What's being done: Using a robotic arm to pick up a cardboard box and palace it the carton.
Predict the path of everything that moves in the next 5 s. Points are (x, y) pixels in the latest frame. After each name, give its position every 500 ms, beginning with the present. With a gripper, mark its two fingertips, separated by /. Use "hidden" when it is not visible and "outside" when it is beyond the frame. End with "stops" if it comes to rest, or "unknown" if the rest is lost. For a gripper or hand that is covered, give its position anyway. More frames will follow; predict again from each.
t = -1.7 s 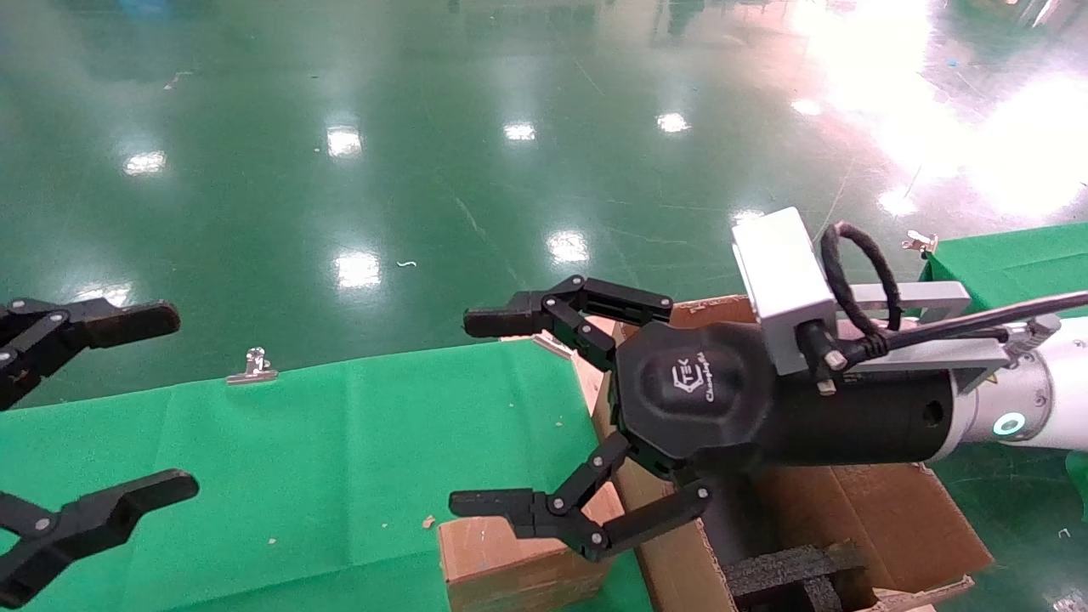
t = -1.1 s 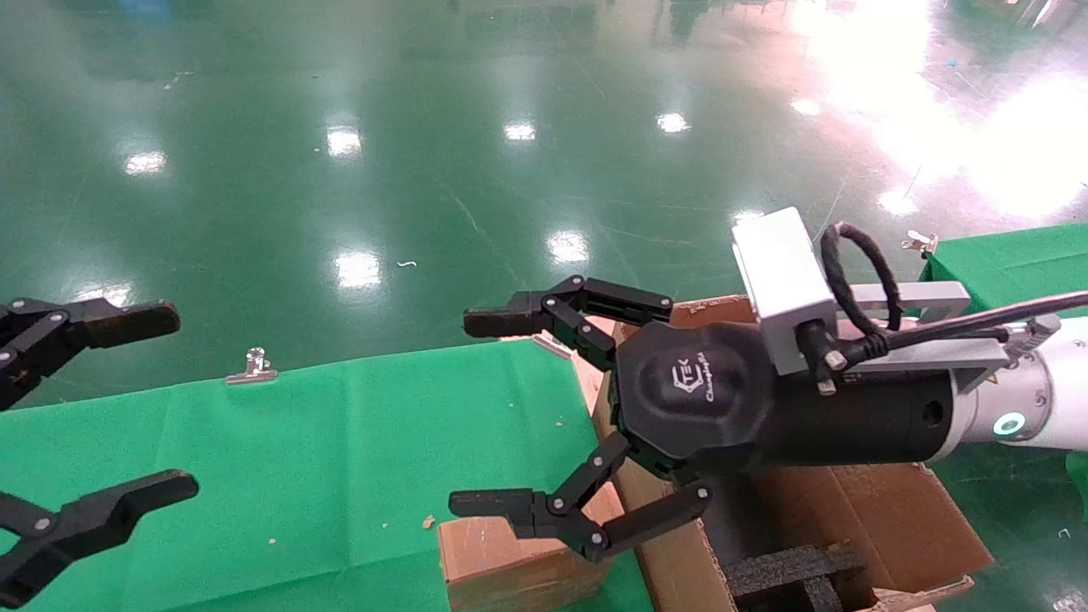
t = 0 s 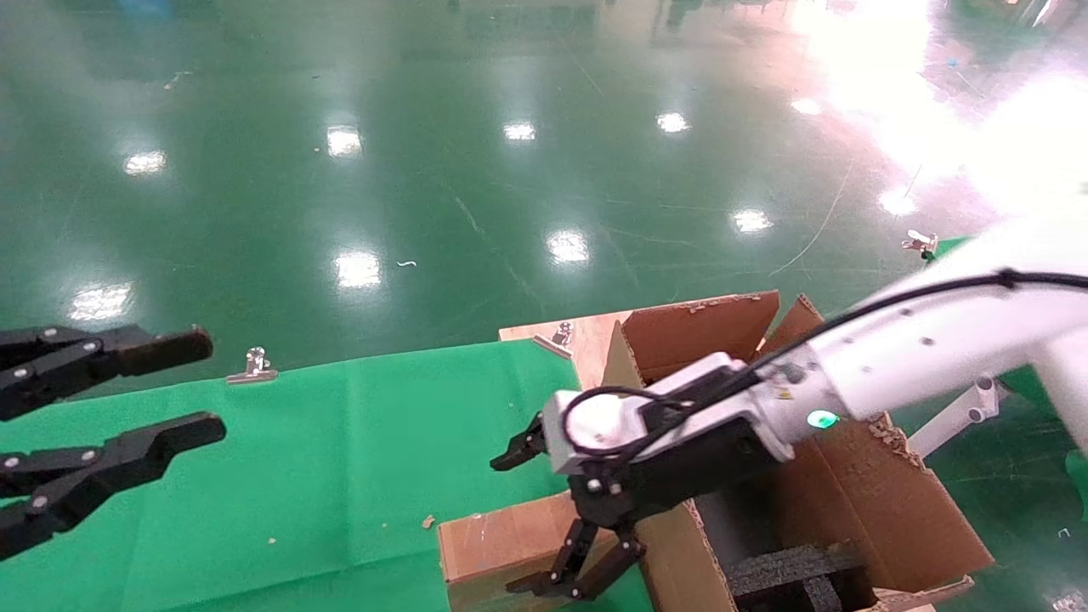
small cardboard box: (529, 551) (529, 551) (529, 551) (529, 551) (532, 551) (598, 464) (665, 376) (731, 289) (833, 349) (867, 380) (867, 390)
left gripper: (209, 343)/(223, 427) (215, 362)/(223, 405) (214, 360)/(223, 408) (205, 340)/(220, 436) (184, 321)/(204, 474) (181, 320)/(201, 478) (179, 318)/(198, 481) stops
right gripper: (491, 464)/(507, 586) (508, 479)/(539, 588) (513, 490)/(551, 585) (513, 499)/(544, 578) (525, 513)/(536, 561) (598, 423)/(607, 469) (672, 332)/(678, 376) (745, 241)/(750, 284) (858, 306)/(853, 342) (897, 343)/(883, 365) (898, 355)/(881, 373)

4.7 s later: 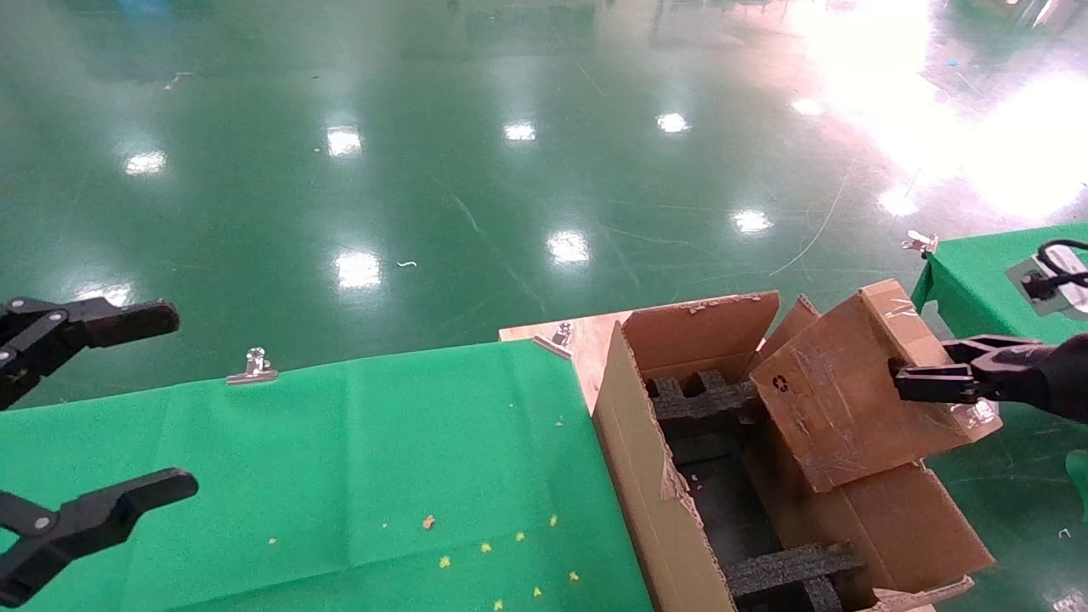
small cardboard box: (872, 386) (864, 392) (857, 399) (856, 409) (860, 423) (864, 436) (848, 456) (827, 462) (813, 469) (808, 475) (795, 489)
right gripper: (906, 350)/(889, 367) (892, 358)/(876, 376) (878, 366)/(862, 386) (873, 379)/(859, 399) (875, 396)/(862, 416) (877, 413)/(865, 432) (857, 436)/(841, 450) (827, 444)/(809, 457) (809, 455)/(789, 468) (803, 460)/(783, 473) (816, 455)/(783, 472)

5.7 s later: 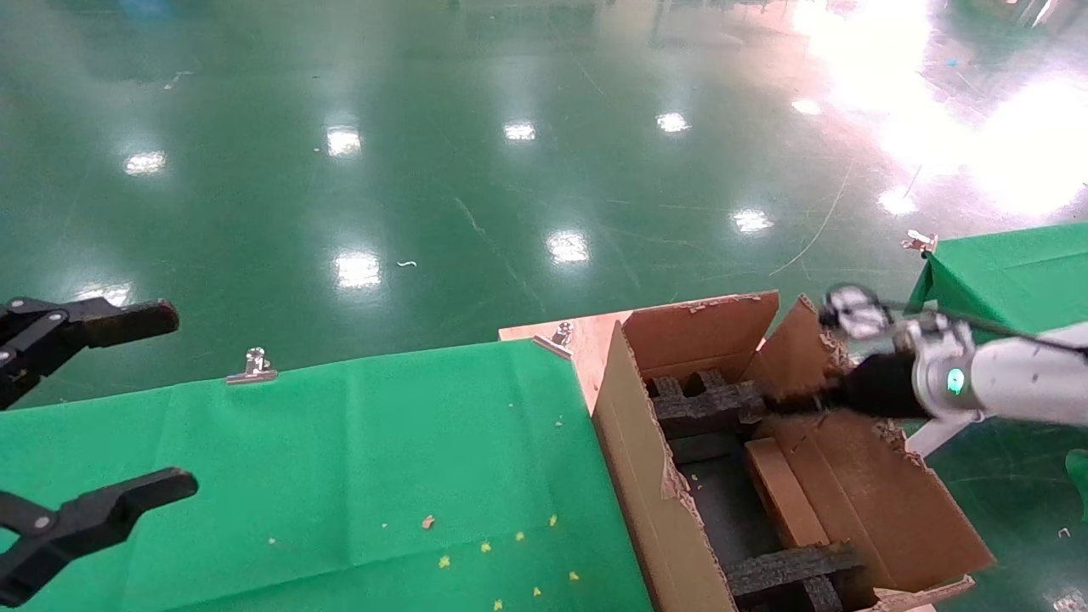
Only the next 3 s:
right gripper: (806, 382)/(762, 403) (748, 342)/(696, 372) (690, 301)/(631, 341) (620, 295)/(564, 349) (551, 305)/(502, 381) (497, 312)/(459, 421) (471, 320)/(451, 483)

